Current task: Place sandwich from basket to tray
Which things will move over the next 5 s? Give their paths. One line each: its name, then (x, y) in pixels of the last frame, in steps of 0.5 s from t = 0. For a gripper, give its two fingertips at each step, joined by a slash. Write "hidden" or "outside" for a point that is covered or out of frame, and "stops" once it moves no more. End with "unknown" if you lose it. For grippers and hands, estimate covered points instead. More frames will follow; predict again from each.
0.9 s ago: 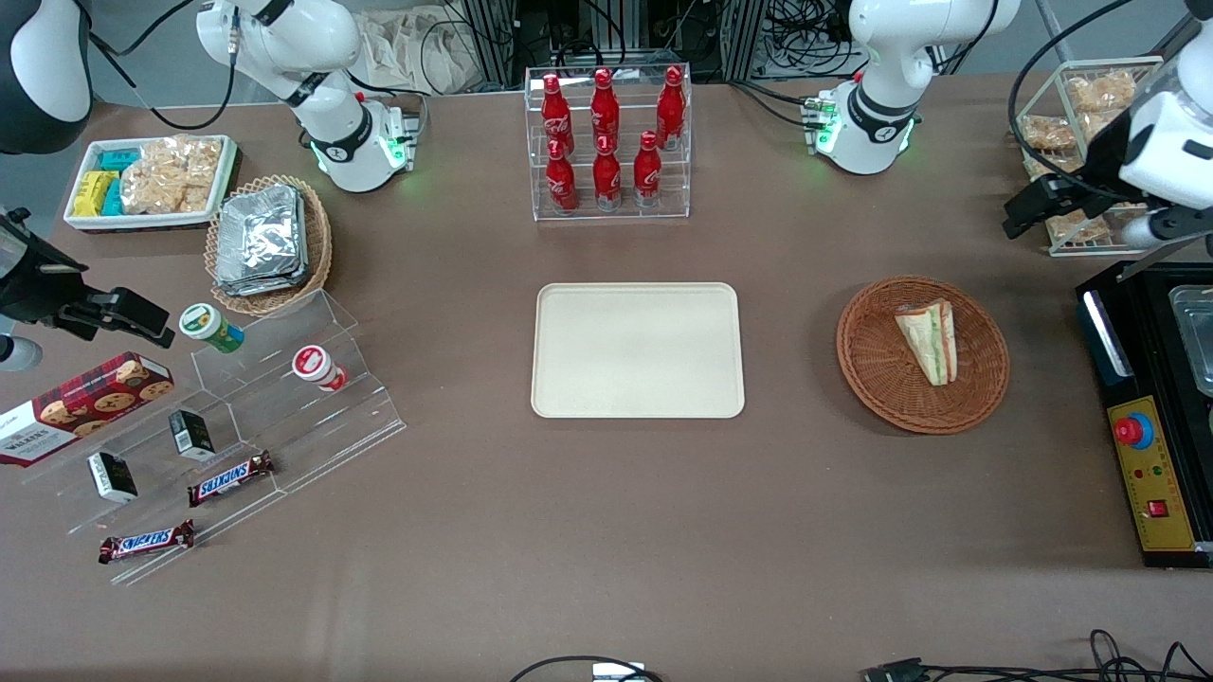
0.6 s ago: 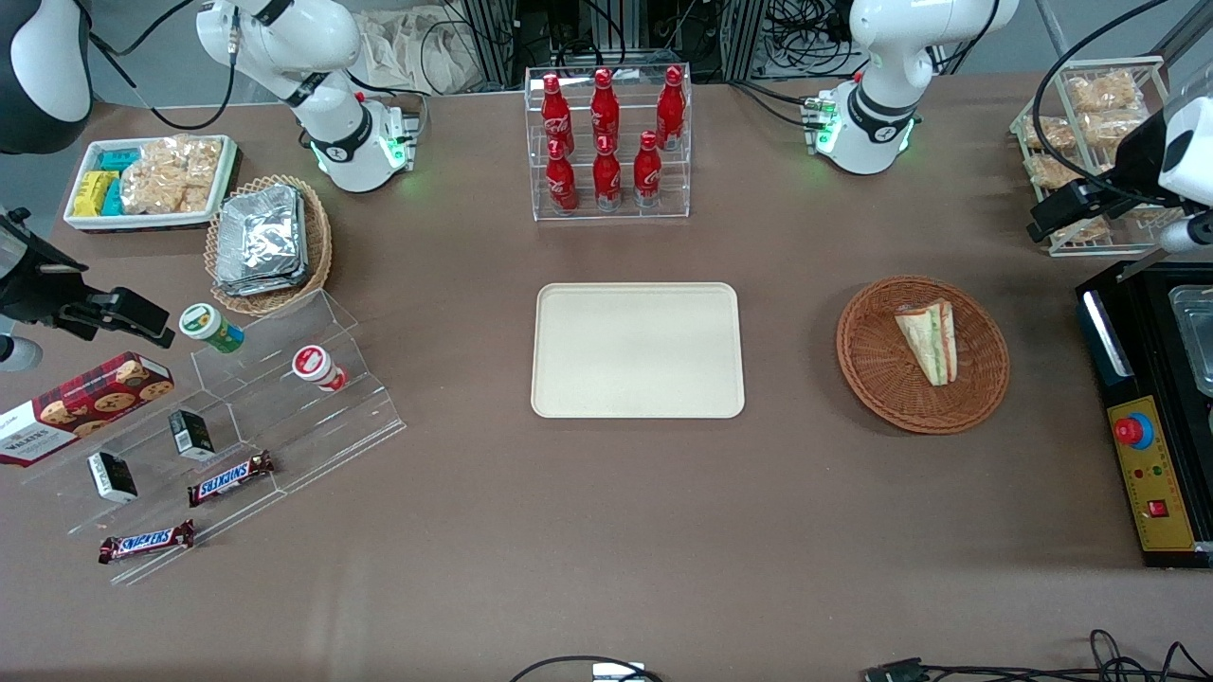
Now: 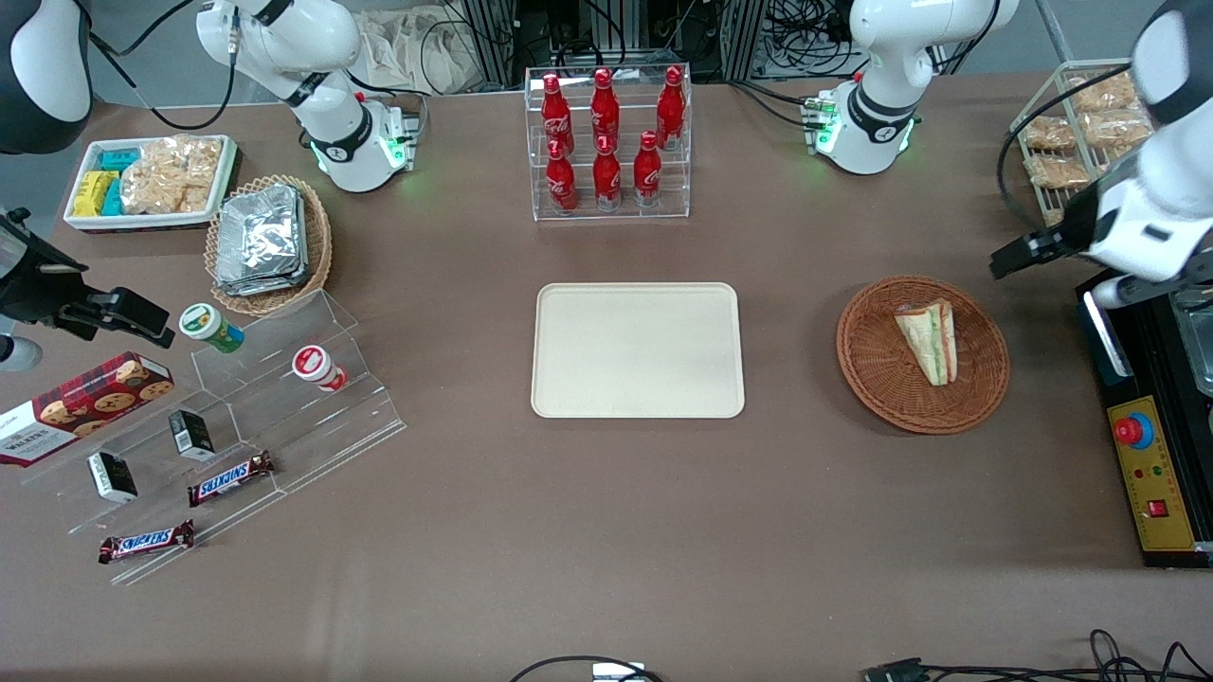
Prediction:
wrapped triangular sandwich: (929, 341) (929, 341) (929, 341) (932, 343) (933, 343) (946, 337) (1002, 286) (1008, 264) (909, 280) (778, 304) (752, 324)
gripper: (995, 273)/(1058, 251) (937, 302)/(988, 283) (897, 321)/(940, 305) (905, 324)/(951, 309) (914, 323)/(948, 313) (929, 320)/(946, 315) (991, 262)/(1004, 258) (1023, 231)/(1038, 227) (891, 240)/(907, 237) (747, 267)/(761, 265) (707, 281)/(720, 280)

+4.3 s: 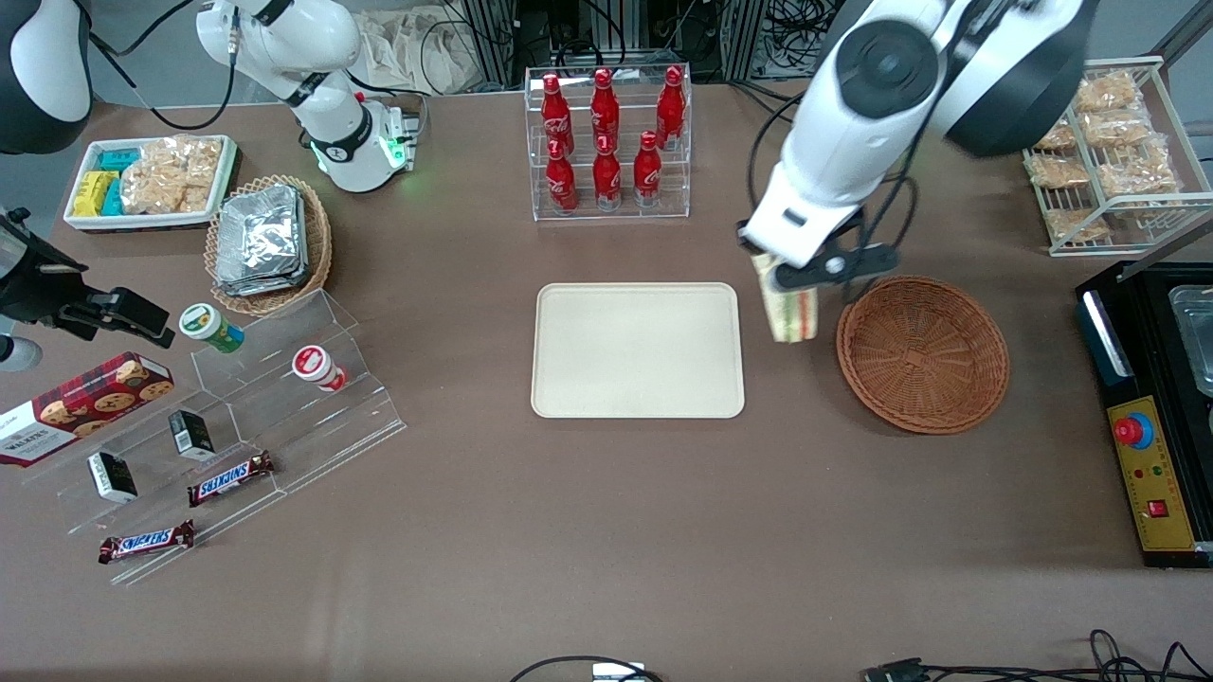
wrapped triangular sandwich: (787, 297) (760, 318) (733, 338) (707, 358) stops
gripper: (773, 255)/(788, 253) (725, 273)/(739, 271) (702, 304)/(714, 304) (704, 330)/(715, 330) (699, 336)/(718, 336) (686, 338)/(735, 336) (688, 343)/(738, 340) (746, 310)/(810, 303) (942, 288)/(1013, 276) (999, 254)/(1071, 240) (1000, 255)/(1075, 242)

